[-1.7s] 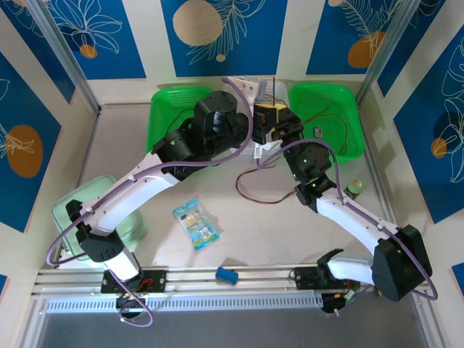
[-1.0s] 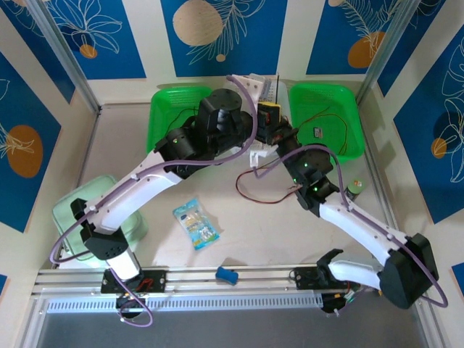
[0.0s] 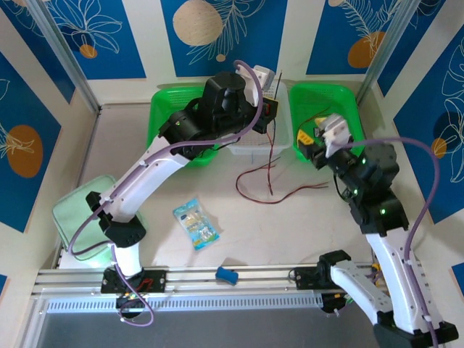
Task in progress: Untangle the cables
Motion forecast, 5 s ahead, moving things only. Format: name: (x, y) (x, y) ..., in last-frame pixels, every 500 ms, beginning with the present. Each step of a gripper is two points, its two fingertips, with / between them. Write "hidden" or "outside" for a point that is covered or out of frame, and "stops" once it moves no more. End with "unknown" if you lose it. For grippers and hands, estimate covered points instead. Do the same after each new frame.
black cable: (273, 144) (273, 148) (274, 153) (277, 153) (281, 133) (261, 99) (222, 89) (204, 96) (186, 104) (167, 111) (147, 119)
red cable: (270, 159) (270, 163) (271, 166) (275, 164) (285, 139) (308, 101) (331, 96) (344, 102) (354, 108) (354, 116) (355, 124)
robot's left gripper: (275, 103)/(276, 103) (276, 118)/(277, 119) (283, 128)/(283, 129) (283, 131)/(283, 132) (265, 110)/(266, 110) (206, 68)/(206, 68) (160, 71)/(161, 71) (128, 86)/(129, 86) (88, 92)/(89, 91) (67, 99)/(67, 99) (60, 101)/(61, 101)
robot's right gripper: (301, 131)/(316, 121) (312, 118)/(319, 125) (276, 135)/(280, 145) (264, 138)/(265, 139) (299, 112)/(299, 113) (348, 79)/(349, 79) (376, 84)/(376, 84) (412, 88)/(412, 88) (432, 91)/(433, 91) (448, 93)/(448, 93) (448, 97)/(448, 97)

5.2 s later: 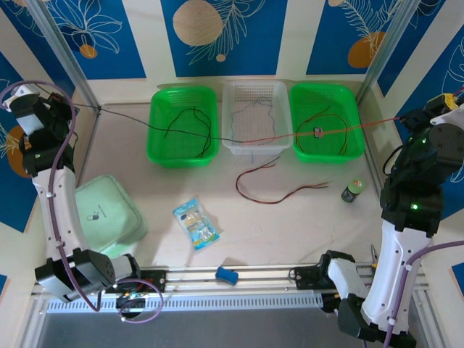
black cable: (139, 122) (140, 115) (141, 105) (123, 115) (122, 113) (136, 90) (159, 54) (175, 127) (175, 131) stops
red cable: (355, 127) (359, 128) (364, 123) (385, 155) (387, 163) (389, 156) (392, 138) (392, 133) (390, 124) (388, 114) (377, 106)
robot's left gripper: (60, 99)/(60, 99) (53, 100)/(54, 100) (49, 94)/(50, 93) (38, 100)/(38, 99) (59, 84)/(60, 84) (79, 23)/(80, 23) outside (167, 79)/(168, 78) (187, 117)/(187, 117) (180, 127)/(194, 124) (169, 104)/(186, 101)
robot's right gripper: (452, 98)/(452, 99) outside outside outside (455, 111)/(455, 112) (443, 105)/(444, 105) (446, 86)/(447, 86) (446, 75)/(446, 75) (431, 68)/(431, 68) (427, 66)/(428, 67) (418, 56)/(418, 56)

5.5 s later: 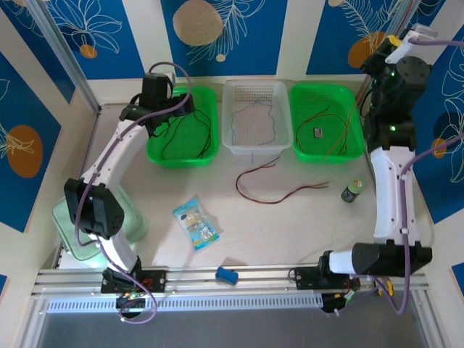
red cable: (360, 96) (364, 83) (355, 98) (339, 123) (328, 137) (322, 134) (319, 131) stops
robot's left gripper: (169, 104)/(188, 102) (170, 113)/(190, 110) (175, 119)/(194, 118) (175, 128)/(195, 127) (175, 130)/(194, 129) (177, 134)/(196, 132) (185, 139)/(206, 139) (192, 146)/(212, 148) (199, 156)/(219, 159) (200, 160)/(219, 163) (199, 160)/(219, 163)
robot's right gripper: (395, 40)/(395, 40) (406, 10)/(406, 10) (375, 54)/(375, 54) (346, 98)/(346, 99) (330, 128)/(330, 128) (324, 131)/(336, 139) (331, 105)/(352, 120) (328, 141)/(348, 154) (322, 175)/(331, 182) (327, 184)/(331, 188) (328, 187)/(331, 191)

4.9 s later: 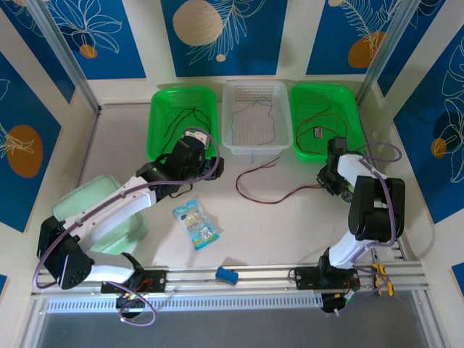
black cable: (262, 200) (262, 200) (262, 200) (262, 200) (262, 200) (262, 200) (262, 200) (262, 201) (262, 201) (262, 193) (260, 170)
red cable: (264, 201) (264, 201) (264, 201) (264, 201) (264, 201) (264, 201) (264, 201) (264, 202) (263, 201) (263, 191) (263, 166)
robot's left gripper: (199, 160)/(219, 163) (199, 161)/(219, 163) (198, 161)/(218, 164) (198, 161)/(218, 164) (198, 161)/(218, 164) (198, 160)/(218, 163) (199, 161)/(219, 163) (199, 161)/(219, 164) (201, 162)/(221, 167) (219, 162)/(237, 168) (216, 132)/(231, 132)
robot's right gripper: (327, 187)/(331, 191) (324, 187)/(327, 190) (323, 177)/(327, 181) (322, 180)/(325, 183) (323, 179)/(326, 183) (321, 183)/(324, 187) (320, 184)/(323, 187) (320, 185)/(321, 187) (321, 182)/(321, 182) (311, 162)/(311, 162) (284, 132)/(284, 132)

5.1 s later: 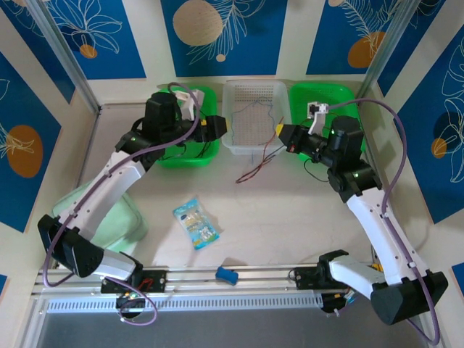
black cable: (260, 166) (263, 167) (260, 166) (260, 165) (258, 160) (251, 154) (234, 147) (200, 138) (164, 134) (133, 130) (130, 103)
red cable: (262, 161) (264, 162) (260, 164) (261, 163) (260, 158) (258, 148) (267, 140) (293, 133) (319, 136) (343, 142) (351, 110)
robot's left gripper: (214, 126)/(228, 125) (233, 127)/(244, 125) (244, 132)/(256, 131) (227, 129)/(243, 129) (237, 143)/(254, 139) (253, 135)/(253, 135) (218, 115)/(219, 115) (166, 111)/(167, 111) (111, 111)/(111, 110) (106, 84)/(106, 83) (101, 52)/(102, 51)
robot's right gripper: (279, 127)/(279, 127) (267, 108)/(267, 108) (263, 108)/(263, 108) (263, 107)/(263, 107) (263, 107)/(263, 107) (279, 106)/(280, 106) (332, 110)/(333, 110) (374, 113)/(374, 114) (389, 113)/(390, 113) (398, 94)/(398, 94) (406, 35)/(406, 35)

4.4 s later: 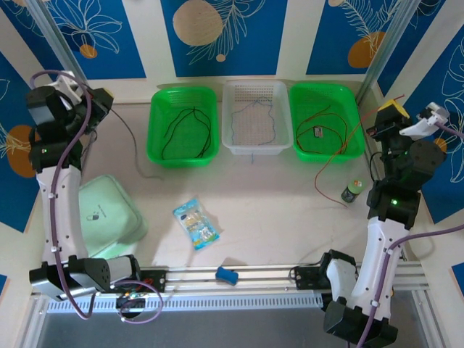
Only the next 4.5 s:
black cable: (133, 137) (129, 103) (135, 101) (141, 100) (146, 103) (149, 104) (152, 106) stops
red cable: (341, 149) (352, 113) (350, 95) (348, 82) (341, 92) (331, 112) (331, 129) (326, 130) (319, 128) (317, 128)
robot's left gripper: (110, 94)/(111, 93) (98, 52)/(99, 51) (106, 48)/(106, 47) (113, 47)/(113, 46) (119, 48)/(119, 48) (125, 50)/(126, 50) (131, 53)/(131, 52) (131, 53)/(131, 53) (131, 55)/(132, 55) (132, 57)/(133, 57)
robot's right gripper: (393, 102)/(394, 102) (403, 51)/(403, 51) outside outside (388, 26)/(389, 26) (359, 75)/(359, 75) (357, 104)/(357, 105) (347, 114)/(347, 114) (331, 136)/(331, 136) (324, 138)/(331, 147)

